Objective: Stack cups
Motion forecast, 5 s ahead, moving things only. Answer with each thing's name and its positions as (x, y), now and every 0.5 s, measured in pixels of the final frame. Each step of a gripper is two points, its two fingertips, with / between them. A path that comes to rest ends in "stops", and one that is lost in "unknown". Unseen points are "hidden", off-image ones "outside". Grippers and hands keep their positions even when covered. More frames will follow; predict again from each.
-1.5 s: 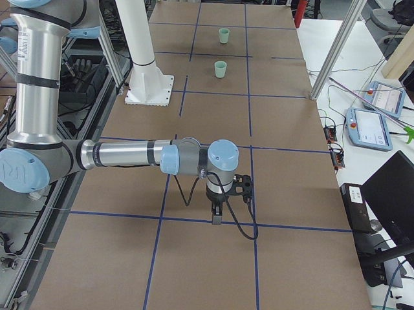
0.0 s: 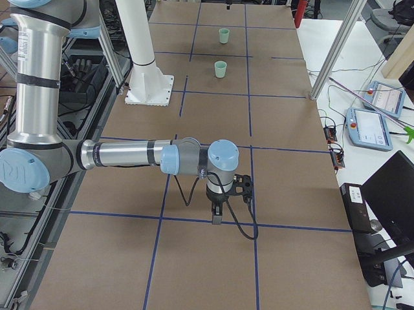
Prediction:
light green cup: (224, 36) (224, 36) (224, 36) (224, 36) (227, 32) (228, 36) (226, 44) (224, 53) (222, 60) (221, 65) (221, 67)
right gripper: (228, 10)/(228, 7) (227, 20)/(226, 17) (225, 31)/(224, 27) (224, 32)/(224, 30) (227, 28)/(227, 26) (228, 32)/(227, 30) (225, 40)/(224, 38) (223, 48)/(222, 47) (223, 52)/(221, 49) (224, 53)/(221, 49) outside

